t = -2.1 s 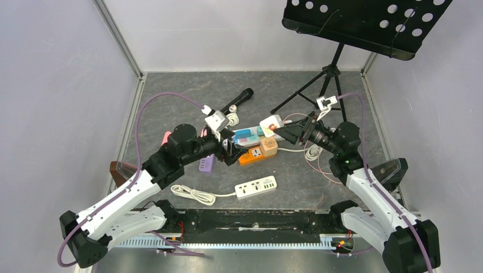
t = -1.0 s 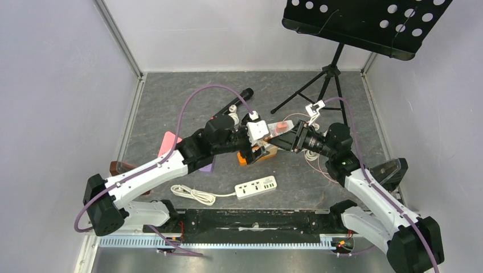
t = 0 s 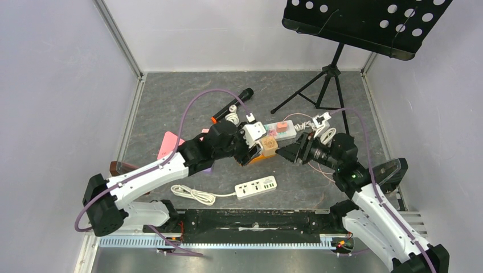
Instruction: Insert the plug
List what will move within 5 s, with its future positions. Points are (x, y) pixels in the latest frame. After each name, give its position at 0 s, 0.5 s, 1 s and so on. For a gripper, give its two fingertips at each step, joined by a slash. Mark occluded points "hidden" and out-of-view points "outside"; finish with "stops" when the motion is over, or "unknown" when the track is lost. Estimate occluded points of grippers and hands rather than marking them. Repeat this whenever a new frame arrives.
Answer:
white cube plug with orange picture: (254, 150) (241, 154) (227, 152) (230, 158) (238, 164) (246, 171) (247, 174) (247, 172) (248, 167) (249, 162) (249, 160)
robot's left gripper: (252, 141)/(259, 154) (239, 151)/(249, 162) (219, 141)/(232, 150) (224, 150)/(234, 161) (231, 155)/(240, 165) (247, 168)/(251, 179) (248, 169)/(246, 183) (249, 164)/(248, 179) (249, 164)/(248, 180) (252, 156)/(247, 172) (251, 154)/(246, 170)
robot's right gripper: (276, 150)/(283, 149) (274, 188)/(287, 179) (259, 191)/(269, 174) (263, 186)/(273, 169) (270, 176)/(283, 163) (269, 165)/(285, 157) (268, 164)/(284, 155) (269, 164)/(285, 154) (260, 172)/(272, 159) (253, 163)/(262, 155) (249, 161)/(255, 157)

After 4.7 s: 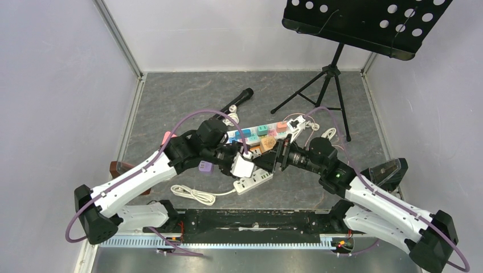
white cube plug with orange picture: (248, 161) (249, 159) (250, 153) (256, 140) (260, 130) (259, 139) (256, 150) (255, 157) (257, 160) (258, 163) (258, 166)
robot's left gripper: (252, 155)/(247, 171) (251, 155)/(246, 171) (245, 140)/(251, 161) (253, 127)/(264, 143) (255, 124)/(266, 142) (255, 125)/(265, 138) (252, 143)/(255, 160) (254, 154)/(251, 171) (256, 153)/(254, 170) (265, 151)/(262, 167) (259, 154)/(256, 170)
robot's right gripper: (251, 161)/(261, 155) (248, 162)/(252, 159) (253, 152)/(256, 149) (259, 135)/(264, 131) (260, 131)/(265, 129) (259, 131)/(265, 131) (258, 150)/(267, 146) (254, 164)/(259, 160) stops

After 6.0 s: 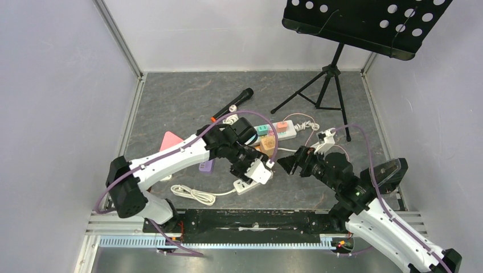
white cube plug with orange picture: (259, 171) (272, 158) (259, 171) (259, 171) (259, 171) (259, 171) (259, 171) (258, 171) (258, 170) (259, 173) (259, 175)
robot's left gripper: (259, 167)/(251, 179) (286, 155)/(275, 166) (263, 169)/(252, 178) (261, 173)/(250, 182) (260, 170)/(249, 179) (259, 171)/(248, 179) (260, 173)/(249, 181) (258, 171)/(248, 180) (257, 170)/(247, 178) (259, 172)/(248, 181) (262, 178)/(251, 186)
robot's right gripper: (278, 160)/(292, 159) (285, 164)/(301, 165) (284, 164)/(301, 162) (274, 165)/(287, 158) (276, 165)/(290, 160) (280, 163)/(295, 160) (281, 164)/(296, 162) (282, 163)/(297, 161) (282, 165)/(297, 163) stops

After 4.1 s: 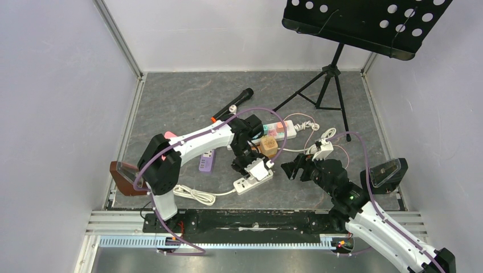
robot's left gripper: (257, 170)/(247, 178) (259, 174)/(248, 182) (262, 177)/(251, 185) (262, 178)/(251, 186) (264, 180)/(253, 189) (266, 175)/(257, 185) (268, 174)/(259, 184) (268, 173)/(259, 184) (268, 173)/(259, 184) (268, 171)/(259, 182) (268, 168)/(259, 180)
robot's right gripper: (282, 165)/(297, 163) (282, 166)/(297, 164) (282, 167)/(297, 165) (281, 169)/(297, 167) (280, 170)/(296, 168) (272, 182)/(283, 165) (264, 190)/(271, 171) (260, 183)/(269, 166) (257, 191)/(266, 170) (256, 184)/(265, 168) (257, 180)/(264, 167)

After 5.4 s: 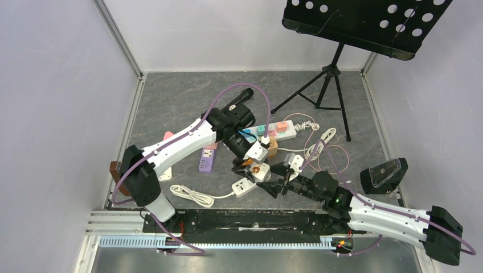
white cube plug with orange picture: (260, 172) (259, 171) (262, 163) (263, 159) (263, 160) (268, 156) (276, 145) (275, 142) (275, 141) (275, 141) (274, 150)
robot's left gripper: (267, 168)/(255, 182) (264, 152)/(256, 172) (246, 120)/(256, 138) (251, 143)/(253, 164) (253, 151)/(254, 170) (251, 149)/(253, 168) (261, 138)/(262, 157) (266, 137)/(266, 155) (270, 137)/(269, 155) (271, 141)/(270, 154) (268, 148)/(267, 162)
robot's right gripper: (257, 181)/(264, 168) (257, 182)/(264, 169) (259, 175)/(267, 162) (261, 171)/(266, 155) (262, 171)/(266, 155) (267, 166)/(272, 151) (274, 155)/(280, 140) (273, 153)/(278, 138) (273, 153)/(277, 137) (273, 153)/(277, 138) (268, 151)/(281, 130)

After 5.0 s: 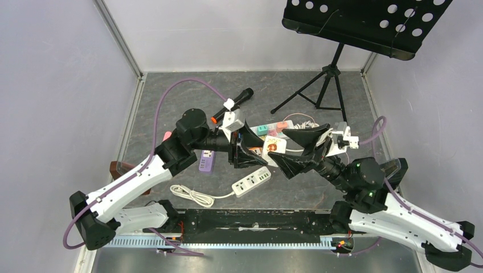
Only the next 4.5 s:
white cube plug with orange picture: (274, 149) (269, 159) (265, 167) (264, 170) (262, 174) (257, 176) (252, 175) (248, 174) (246, 172) (244, 172)
robot's left gripper: (268, 148)/(268, 162) (261, 156)/(259, 170) (258, 160)/(256, 175) (245, 145)/(250, 162) (217, 154)/(229, 157) (214, 161)/(225, 161) (212, 159)/(224, 159) stops
robot's right gripper: (268, 151)/(281, 130) (262, 173)/(271, 145) (257, 173)/(261, 158) (259, 167)/(266, 151) (257, 183)/(266, 172) (248, 180)/(257, 170) (246, 180)/(255, 170) (243, 177)/(252, 167) stops

